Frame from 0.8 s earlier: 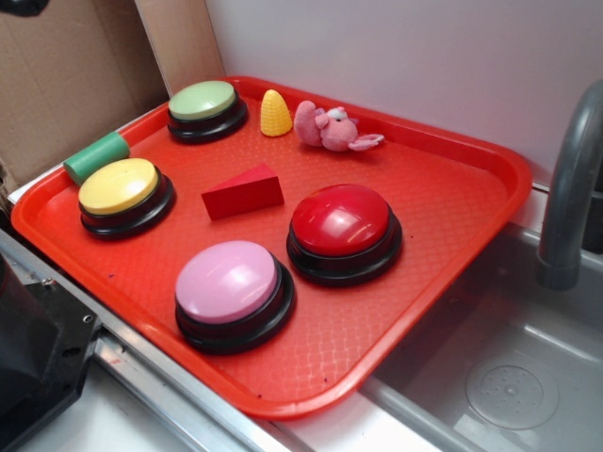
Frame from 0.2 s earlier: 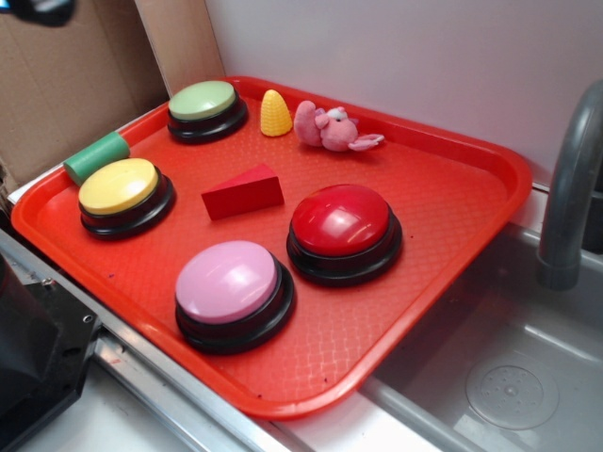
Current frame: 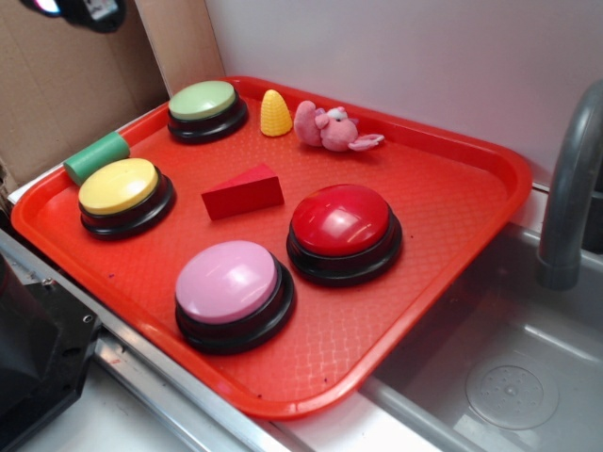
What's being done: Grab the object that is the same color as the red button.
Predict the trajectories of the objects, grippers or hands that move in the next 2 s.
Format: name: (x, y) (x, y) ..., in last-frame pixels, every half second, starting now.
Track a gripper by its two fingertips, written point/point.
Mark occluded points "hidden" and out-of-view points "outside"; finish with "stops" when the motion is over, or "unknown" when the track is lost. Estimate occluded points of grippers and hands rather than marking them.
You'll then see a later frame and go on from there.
robot's right gripper: (70, 18)/(112, 28) (156, 60)/(194, 77) (216, 141)/(251, 167) (227, 181)/(260, 210) (237, 186)/(261, 207)

